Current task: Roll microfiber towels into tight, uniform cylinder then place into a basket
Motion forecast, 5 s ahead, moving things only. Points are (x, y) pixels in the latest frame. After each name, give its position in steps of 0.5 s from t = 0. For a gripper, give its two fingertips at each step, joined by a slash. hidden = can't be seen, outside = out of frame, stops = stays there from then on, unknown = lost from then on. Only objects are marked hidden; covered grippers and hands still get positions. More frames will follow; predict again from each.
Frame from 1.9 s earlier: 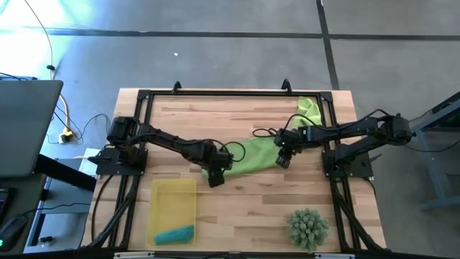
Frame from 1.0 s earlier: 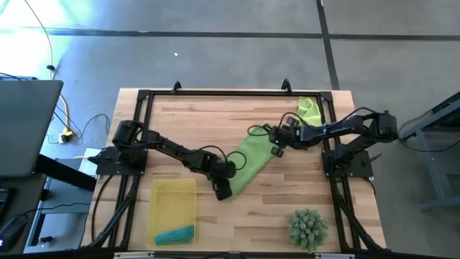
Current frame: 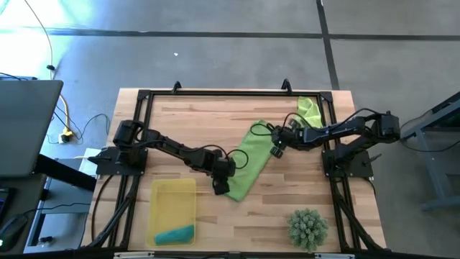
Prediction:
robot's left gripper: (225, 174)/(226, 179) (240, 183)/(240, 188) (236, 184)/(236, 189) (235, 190)/(234, 195) (243, 195)/(243, 200) (238, 191)/(236, 196) (239, 192)/(238, 195) (245, 193)/(245, 193) (249, 196)/(249, 196) stops
robot's right gripper: (274, 138)/(277, 134) (265, 133)/(267, 129) (266, 150)/(269, 145) (266, 143)/(267, 138) (261, 142)/(262, 137) (261, 169)/(262, 163) (262, 183)/(262, 177) (262, 191)/(261, 185) (266, 201)/(265, 195) (269, 206)/(267, 200) (271, 207)/(269, 202)

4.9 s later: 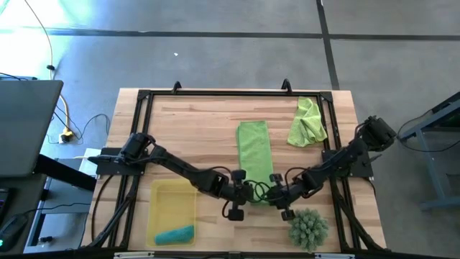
green microfiber towel: (255, 163) (255, 164) (255, 166) (255, 170) (256, 171) (256, 174) (257, 176) (257, 176) (257, 176) (251, 163) (250, 160)
robot's left gripper: (251, 197)/(251, 197) (253, 199)/(253, 199) (254, 199)/(254, 199) (255, 206)/(255, 206) (256, 213)/(256, 213) (255, 218)/(255, 220) (254, 223)/(253, 228) (250, 216)/(248, 223) (246, 208)/(244, 216) (242, 192)/(242, 200) (242, 185)/(242, 192)
robot's right gripper: (270, 205)/(268, 201) (271, 205)/(268, 198) (273, 202)/(271, 199) (275, 203)/(273, 197) (274, 198)/(272, 192) (272, 190)/(271, 185) (267, 181)/(266, 175) (260, 175)/(259, 170) (250, 170)/(250, 164) (242, 152)/(243, 147) (241, 138)/(242, 133)

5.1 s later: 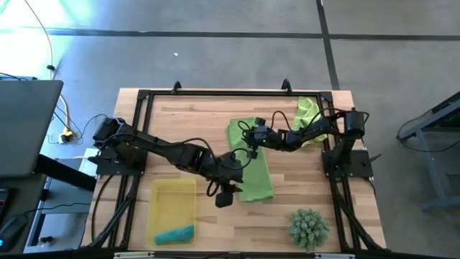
robot's left gripper: (243, 182)/(242, 190) (243, 176)/(244, 183) (249, 185)/(250, 191) (246, 191)/(247, 198) (249, 191)/(250, 198) (248, 196)/(248, 203) (245, 202)/(245, 208) (245, 201)/(246, 208) (229, 198)/(229, 205) (228, 197)/(227, 204) (234, 195)/(231, 202)
robot's right gripper: (241, 138)/(242, 133) (241, 138)/(243, 133) (242, 139)/(243, 134) (242, 140)/(243, 134) (242, 140)/(243, 134) (242, 140)/(243, 134) (242, 140)/(244, 135) (240, 141)/(242, 136) (251, 143)/(252, 138) (276, 179)/(274, 173) (280, 195)/(273, 187)

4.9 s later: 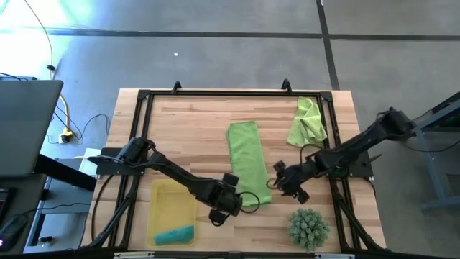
robot's left gripper: (233, 195)/(231, 201) (240, 197)/(237, 202) (244, 201)/(241, 207) (246, 202)/(243, 209) (246, 202)/(244, 209) (245, 199)/(245, 206) (248, 198)/(249, 205) (257, 199)/(257, 207) (259, 204)/(258, 212) (256, 198)/(255, 205) (256, 199)/(256, 201)
robot's right gripper: (280, 195)/(273, 185) (271, 197)/(265, 190) (273, 202)/(267, 195) (271, 200)/(270, 198) (272, 198)/(271, 198) (267, 189)/(267, 189) (270, 183)/(270, 183) stops

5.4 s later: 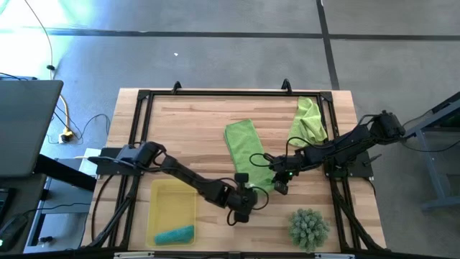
robot's left gripper: (254, 195)/(254, 195) (247, 187)/(247, 187) (245, 187)/(245, 187) (245, 187)/(245, 187) (245, 188)/(245, 188) (241, 186)/(242, 189) (242, 191)/(241, 198) (249, 186)/(249, 194) (248, 191)/(248, 197) (246, 204)/(247, 205) (247, 198)/(247, 198)
robot's right gripper: (272, 181)/(272, 181) (271, 181)/(271, 181) (270, 179)/(270, 177) (268, 185)/(267, 180) (270, 185)/(267, 178) (271, 184)/(269, 180) (270, 185)/(270, 185) (270, 186)/(270, 186) (270, 186)/(270, 186) (271, 189)/(271, 188) (273, 192)/(273, 191)

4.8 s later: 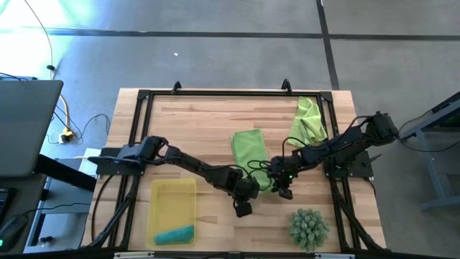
green microfiber towel: (253, 162) (253, 162) (253, 162) (251, 176) (254, 172) stops
robot's left gripper: (245, 200)/(245, 200) (247, 195)/(247, 196) (242, 193)/(242, 194) (240, 207)/(240, 207) (246, 201)/(247, 201) (251, 203)/(251, 203) (252, 203)/(252, 204) (254, 204)/(255, 204) (256, 203)/(257, 203) (258, 201)/(259, 202) (243, 198)/(244, 201)
robot's right gripper: (273, 192)/(273, 191) (273, 192)/(273, 191) (272, 192)/(272, 191) (273, 197)/(269, 191) (276, 201)/(272, 195) (278, 199)/(274, 193) (278, 200)/(274, 194) (279, 197)/(275, 191) (280, 193)/(277, 188) (282, 193)/(282, 193) (283, 195)/(283, 195)

